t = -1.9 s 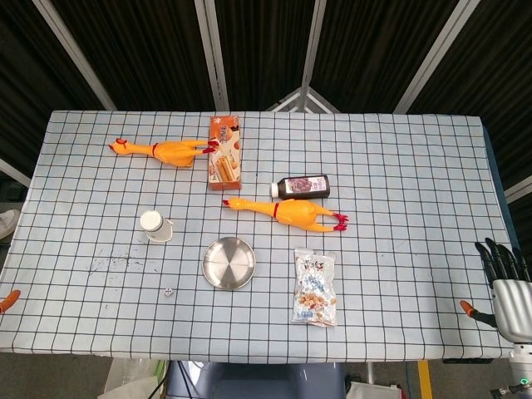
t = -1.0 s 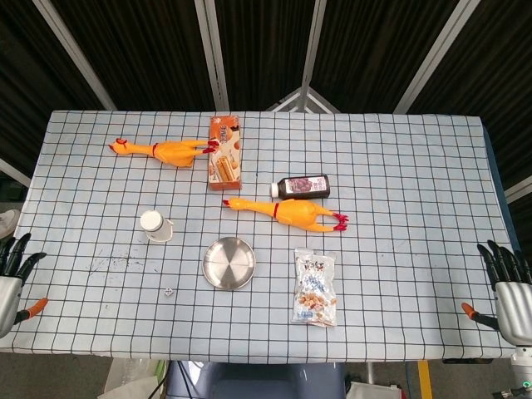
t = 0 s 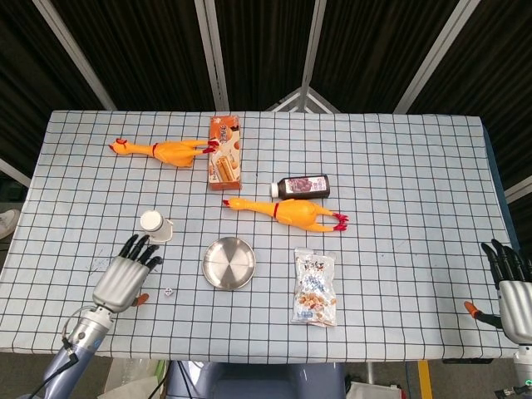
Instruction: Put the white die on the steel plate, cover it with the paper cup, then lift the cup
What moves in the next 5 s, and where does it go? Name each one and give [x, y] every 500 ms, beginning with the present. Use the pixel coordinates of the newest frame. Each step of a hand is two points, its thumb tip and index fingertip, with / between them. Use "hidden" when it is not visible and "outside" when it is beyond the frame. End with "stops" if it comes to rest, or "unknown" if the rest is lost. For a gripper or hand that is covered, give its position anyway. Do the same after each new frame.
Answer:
small white die: [168, 292] [168, 292] [168, 292] [168, 292] [168, 292] [168, 292] [168, 292] [168, 292] [173, 289] [195, 277] [217, 265]
left robot hand: [147, 295]/[161, 261] [164, 301]/[175, 277] [165, 300]/[175, 281] [164, 299]/[172, 281] [163, 295]/[170, 281] [166, 296]/[172, 283] [168, 297]/[173, 287] [167, 297]/[171, 288] [175, 294]/[178, 285] [195, 282]/[199, 273] [216, 270]/[220, 261]

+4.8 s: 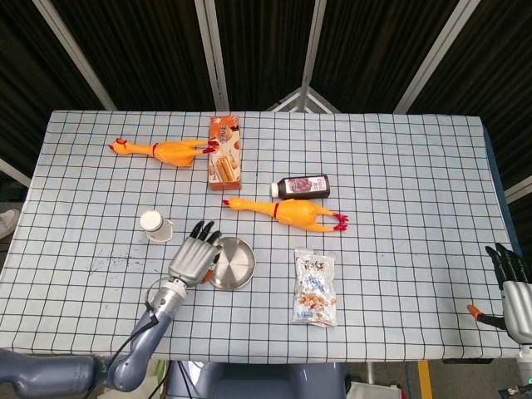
small white die: [212, 266] [224, 263] [231, 260] stops
left robot hand: [211, 271]/[215, 262] [224, 268]/[228, 259] [233, 269]/[243, 247] [233, 267]/[248, 235] [158, 235]/[169, 195] [121, 219]/[121, 168] [135, 230]/[139, 180] [142, 236]/[148, 193] [147, 228]/[153, 196] [150, 227]/[155, 200] [152, 230]/[158, 204]
right robot hand: [469, 306]/[486, 247] [469, 305]/[487, 246] [469, 306]/[486, 247] [467, 307]/[485, 248] [463, 309]/[478, 250] [464, 309]/[479, 250] [462, 309]/[476, 251] stops

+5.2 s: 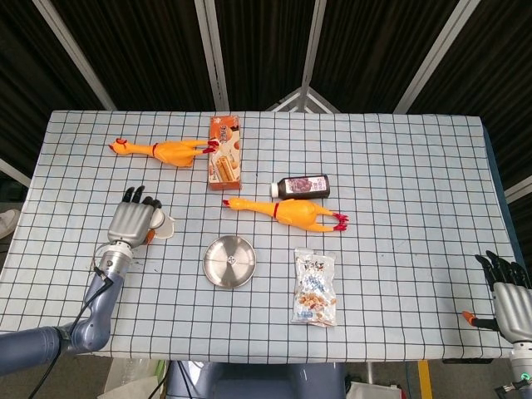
white paper cup: [160, 224] [166, 221] [188, 224] [219, 242] [232, 256] [234, 254] [240, 264] [236, 260] [236, 262] stops
round steel plate: [229, 262] [229, 262] [229, 262] [229, 262] [229, 262] [230, 262] [236, 268] stops
left robot hand: [153, 231]/[160, 205] [159, 228]/[165, 203] [180, 232]/[186, 206] [210, 249]/[219, 223] [226, 263]/[236, 238] [229, 262]/[239, 238] [235, 270]/[246, 247] [230, 267]/[241, 243] [231, 269]/[240, 245] [230, 269]/[239, 245] [233, 272]/[242, 248]

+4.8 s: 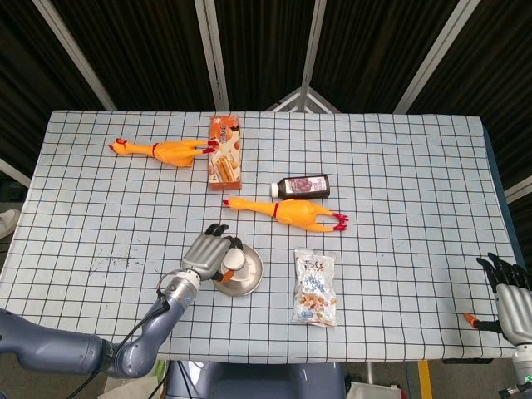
white paper cup: [236, 264] [238, 266] [234, 261] [234, 262] [236, 259] [240, 266] [243, 267] [249, 262] [213, 237] [141, 210] [120, 214]
left robot hand: [232, 272]/[241, 248] [235, 273]/[243, 249] [231, 268]/[239, 244] [231, 269]/[240, 246] [232, 267]/[242, 243] [238, 275]/[247, 251] [241, 277]/[249, 253] [244, 270]/[253, 246] [206, 246]/[216, 220] [137, 220]/[142, 194] [116, 222]/[120, 197]

